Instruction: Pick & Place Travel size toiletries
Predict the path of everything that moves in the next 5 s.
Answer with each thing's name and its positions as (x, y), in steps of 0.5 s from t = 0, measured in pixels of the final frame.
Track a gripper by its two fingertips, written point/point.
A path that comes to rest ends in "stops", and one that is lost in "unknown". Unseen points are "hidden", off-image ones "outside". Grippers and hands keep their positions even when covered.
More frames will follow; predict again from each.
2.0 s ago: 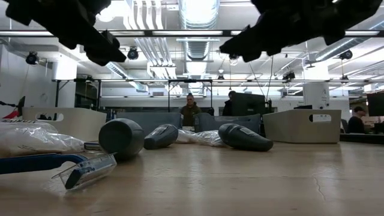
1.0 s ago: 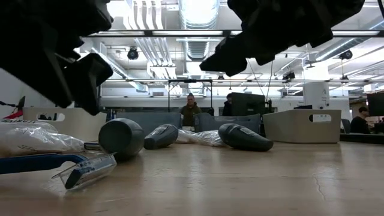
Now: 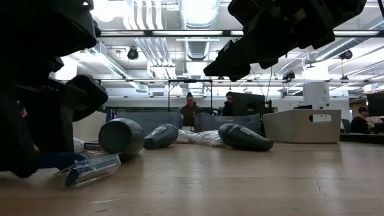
blue razor with clear cap: (56, 166) (66, 130) (81, 62) (112, 41) (129, 58) (130, 66) (125, 69) (119, 71) (138, 79) (160, 86) hidden
robot's left gripper: (65, 167)/(32, 171) (43, 137)/(34, 136) (73, 47)/(68, 43) (119, 42)/(117, 41) (135, 59)/(135, 59) (122, 76)/(122, 76) (98, 81)/(98, 81) (98, 76)/(98, 76) (142, 81)/(144, 80) (160, 90)/(161, 89) (150, 102)/(152, 103)
robot's right gripper: (218, 62)/(206, 73) (219, 62)/(205, 73) (235, 27)/(210, 49) (281, 4)/(252, 28) (311, 30)/(278, 48) (320, 45)/(289, 56) (317, 48)/(290, 57) (316, 47)/(291, 56) (314, 48)/(292, 56) (314, 49)/(292, 56) (317, 48)/(290, 57)

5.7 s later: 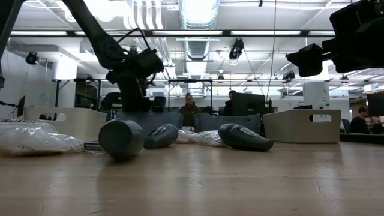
robot's left gripper: (140, 118)/(142, 118) (138, 122)/(141, 122) (139, 119)/(147, 119) (143, 106)/(152, 106) (157, 86)/(165, 86) (170, 79)/(177, 77) (169, 85)/(173, 80) (115, 120)/(123, 113) (111, 134)/(120, 131) (108, 145)/(118, 143) (110, 145)/(114, 144)
robot's right gripper: (321, 46)/(287, 58) (320, 47)/(288, 58) (317, 48)/(290, 57) (315, 48)/(292, 57) (313, 49)/(293, 56) (316, 48)/(291, 57) (319, 47)/(289, 58) (321, 46)/(287, 58) (319, 47)/(288, 58) (317, 48)/(290, 57) (315, 48)/(292, 57)

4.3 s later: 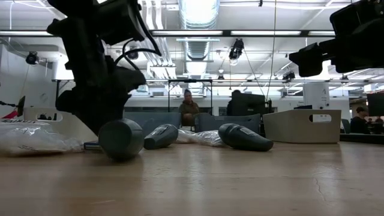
blue razor with clear cap: (105, 146) (101, 146) (95, 145) (116, 130) (139, 109) (165, 93) (173, 88) (169, 94) (165, 100) hidden hidden
robot's left gripper: (109, 143)/(119, 141) (109, 145)/(116, 143) (107, 148)/(109, 148) (124, 132)/(126, 131) (148, 107)/(150, 106) (169, 90)/(171, 89) (175, 84)/(177, 84) (167, 86)/(168, 85) (162, 92)/(164, 91) (161, 106)/(163, 106) (158, 116)/(160, 116)

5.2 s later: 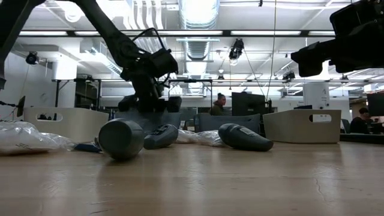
robot's left gripper: (156, 122)/(158, 122) (155, 119)/(159, 119) (153, 118)/(159, 118) (157, 105)/(161, 105) (161, 82)/(165, 81) (172, 66)/(176, 64) (185, 57)/(188, 53) (155, 64)/(153, 59) (126, 77)/(121, 73) (110, 114)/(99, 113) (102, 138)/(89, 139)

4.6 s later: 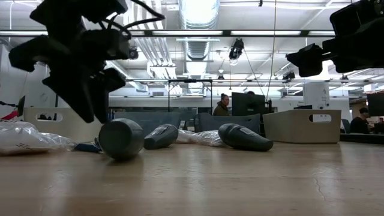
blue razor with clear cap: (94, 146) (94, 146) (94, 146) (104, 135) (130, 95) (163, 41) (170, 33) (175, 36) (178, 37) stops
robot's left gripper: (106, 122)/(93, 121) (96, 145)/(82, 147) (92, 150)/(80, 152) (90, 150)/(89, 150) (140, 99)/(140, 97) (170, 43)/(170, 38) (179, 37)/(179, 32) (184, 36)/(185, 32) (187, 42)/(187, 39) stops
robot's right gripper: (321, 46)/(287, 58) (320, 47)/(288, 58) (317, 48)/(290, 57) (315, 48)/(292, 57) (313, 49)/(293, 56) (314, 25)/(290, 41) (281, 14)/(265, 26) (222, 43)/(216, 33) (192, 55)/(191, 32) (191, 52)/(191, 40) (191, 48)/(191, 46)

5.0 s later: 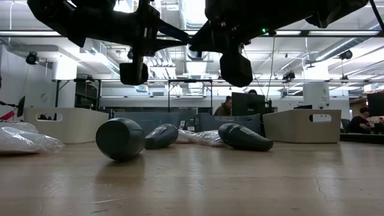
blue razor with clear cap: (178, 34) (178, 34) (179, 34) (184, 22) (186, 14) (187, 13) (189, 18) (191, 38) (178, 68) (169, 88) (169, 105)
robot's left gripper: (186, 43)/(188, 36) (186, 43)/(187, 37) (186, 43)/(187, 40) (189, 24)/(189, 22) (190, 13)/(190, 11) (192, 10)/(192, 9) (192, 10)/(191, 8) (182, 15)/(181, 11) (165, 29)/(160, 25) (138, 40)/(128, 36) (131, 35)/(122, 31)
robot's right gripper: (191, 48)/(191, 46) (191, 49)/(191, 46) (191, 50)/(191, 38) (210, 21)/(211, 15) outside/(207, 1) outside outside (194, 28)/(195, 29) (177, 61)/(178, 62) (167, 77)/(168, 78) (166, 100)/(167, 101)

